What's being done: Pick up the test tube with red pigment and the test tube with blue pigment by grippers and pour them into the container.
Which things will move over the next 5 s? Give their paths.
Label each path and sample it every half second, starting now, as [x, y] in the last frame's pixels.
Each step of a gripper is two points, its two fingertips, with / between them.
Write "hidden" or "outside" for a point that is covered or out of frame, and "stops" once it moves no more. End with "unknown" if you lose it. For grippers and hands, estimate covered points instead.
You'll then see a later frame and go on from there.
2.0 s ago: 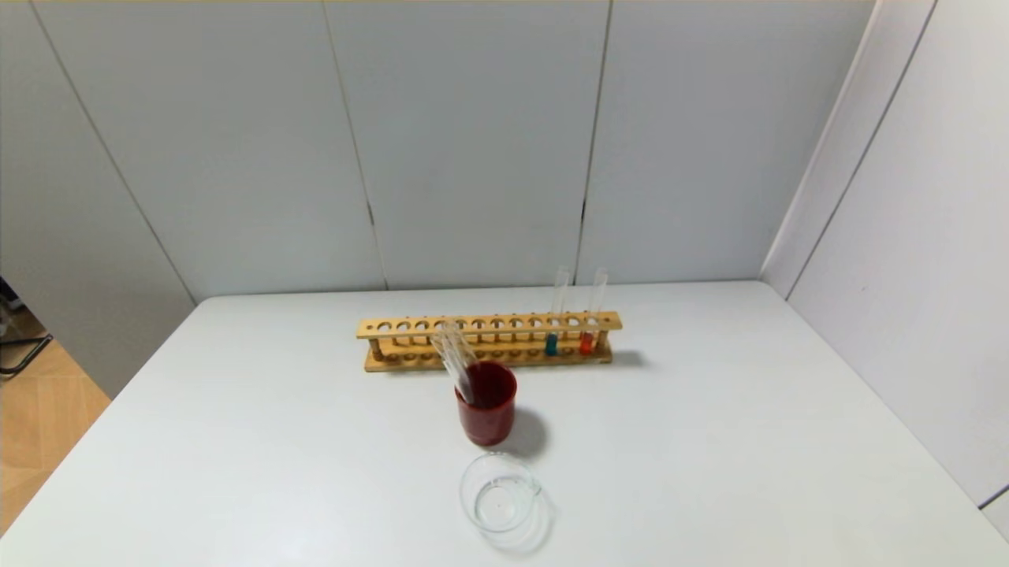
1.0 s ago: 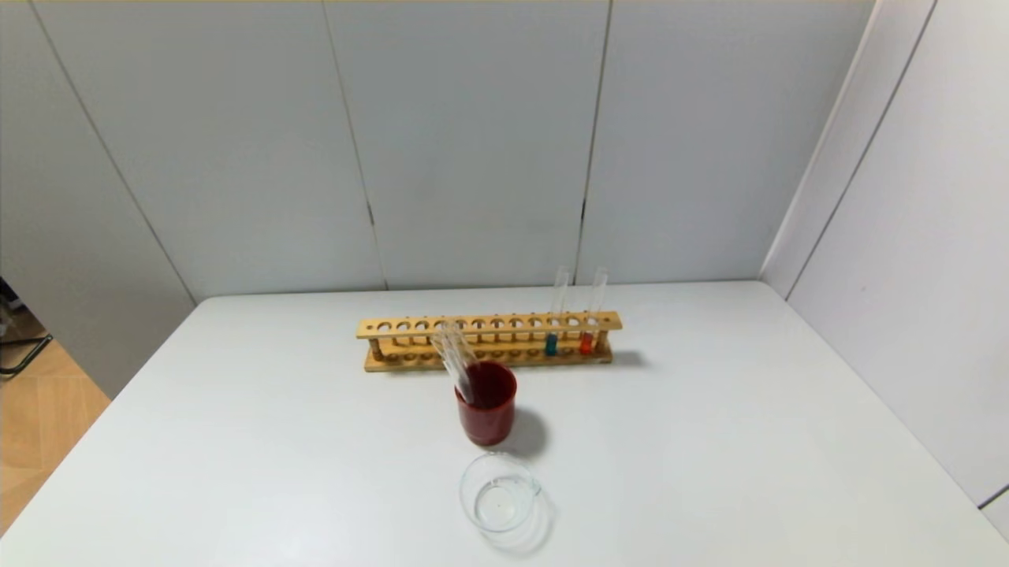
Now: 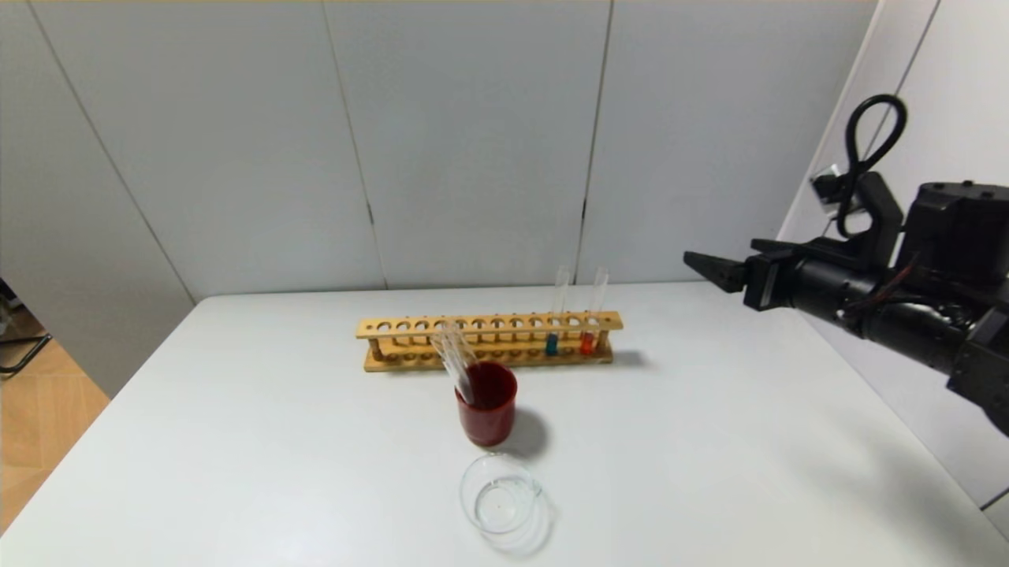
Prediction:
test tube with red pigment: [593, 312] [593, 312] [593, 312] [593, 312] [593, 312] [595, 311] [617, 281] [653, 227] [689, 173] [716, 261] [741, 372]
black robot gripper: [684, 257]/[752, 243] [648, 274]/[710, 258] [611, 292]/[668, 273] [580, 306]/[631, 285] [570, 307]/[615, 287] [572, 300]/[598, 287] [595, 265]/[609, 258] [629, 210]/[644, 203] [662, 155]/[679, 149] [684, 245]/[700, 234] [705, 356]/[719, 340]

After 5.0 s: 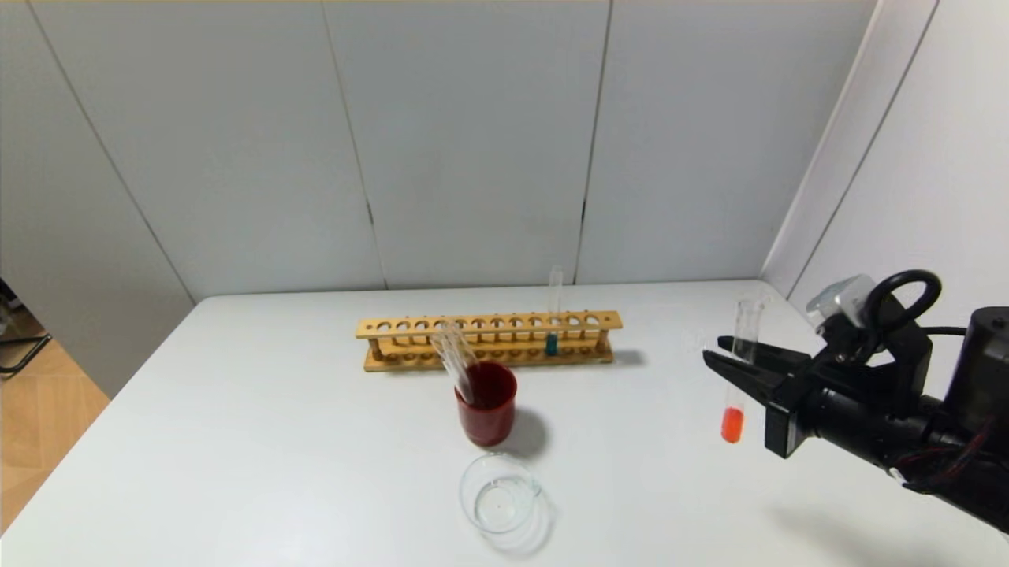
test tube with red pigment: [741, 372] [668, 411] [612, 430] [581, 432] [571, 432] [569, 422] [567, 413] stops
black robot gripper: [705, 356]/[719, 340] [630, 404]/[654, 384] [572, 425]/[585, 398] [537, 431]/[545, 407] [531, 439]/[534, 417] [536, 431]/[536, 409] [541, 422]/[538, 400] [547, 414]/[541, 392] [548, 417]/[539, 395] stops

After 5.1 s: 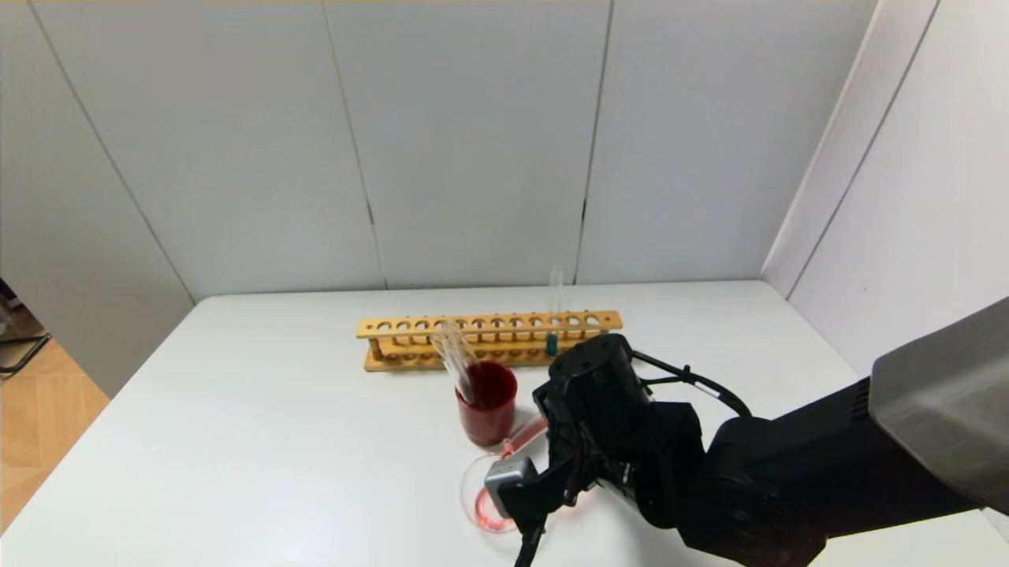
test tube with red pigment: [568, 413] [566, 413] [560, 410] [555, 408] [524, 391] [492, 342] [512, 277] [508, 298] [514, 310] [502, 343] [494, 364]
black robot gripper: [549, 422]/[536, 402] [549, 422]/[536, 402] [544, 420]/[530, 401] [538, 418]/[525, 400] [508, 398]/[500, 379] [469, 329]/[480, 313] [487, 255]/[512, 249] [488, 276]/[511, 272] [498, 285]/[520, 282] [485, 307]/[506, 301] [478, 322]/[500, 315]

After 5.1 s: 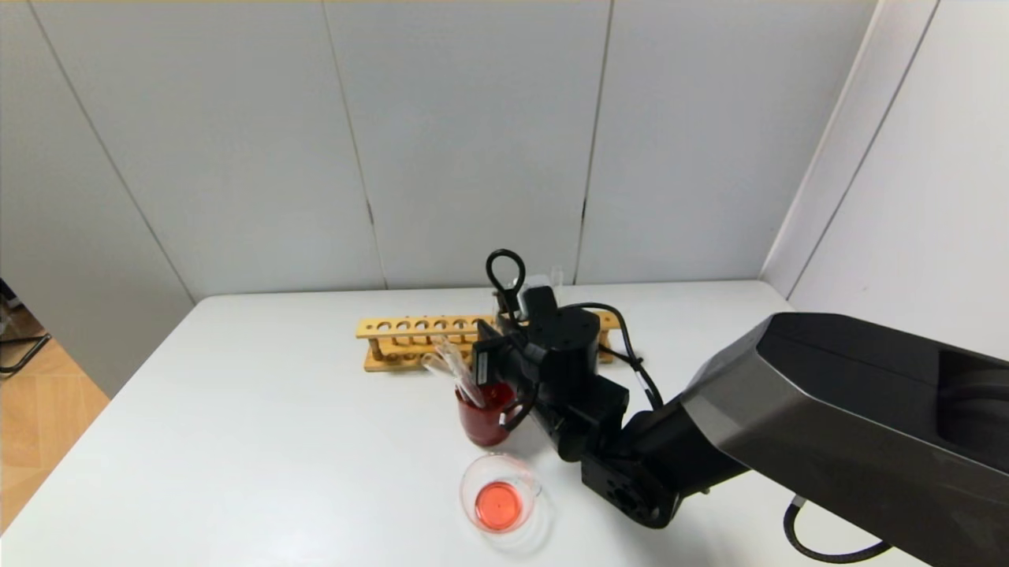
black robot gripper: [478, 323]/[500, 317] [467, 315]/[513, 308] [464, 298]/[532, 292] [515, 266]/[593, 259] [533, 281]/[606, 269] [543, 307]/[608, 289] [549, 328]/[605, 307] [535, 323]/[587, 306] [531, 320]/[580, 302] [531, 310]/[571, 297] [537, 305]/[560, 296]

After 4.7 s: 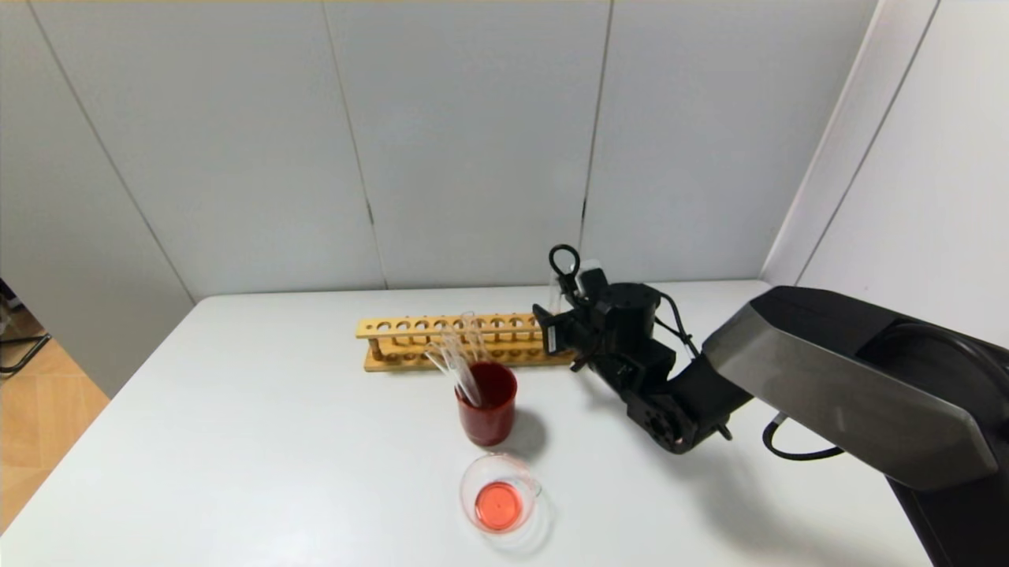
test tube with blue pigment: [553, 312] [553, 310] [552, 265] [581, 280] [615, 305] [622, 373] [596, 430] [586, 446] [582, 436] [576, 425] [577, 423]
black robot gripper: [533, 306]/[566, 294] [540, 304]/[556, 297] [539, 257]/[556, 251] [565, 275]/[583, 266] [594, 302]/[612, 291] [591, 373]/[610, 353] [567, 434]/[574, 407] [564, 455]/[562, 430] [560, 451]/[553, 429] [561, 442]/[553, 420] [565, 439]/[557, 417]

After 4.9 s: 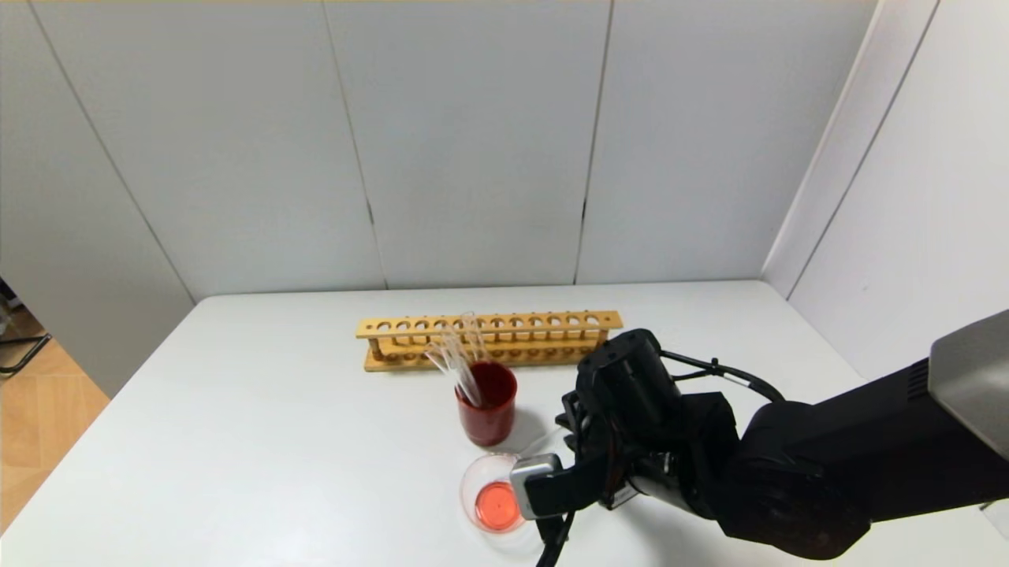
test tube with blue pigment: [577, 424] [578, 421] [576, 419] [574, 417] [571, 416] [567, 415] [560, 412] [552, 408] [544, 405] [545, 400] [545, 395]
black robot gripper: [564, 439]/[557, 417] [567, 436]/[558, 414] [565, 435]/[554, 414] [562, 433]/[549, 413] [559, 431]/[544, 413] [556, 430]/[539, 414] [550, 428]/[532, 412] [542, 425]/[524, 409] [534, 422]/[515, 406] [536, 417]/[517, 402] [537, 411]/[518, 397]

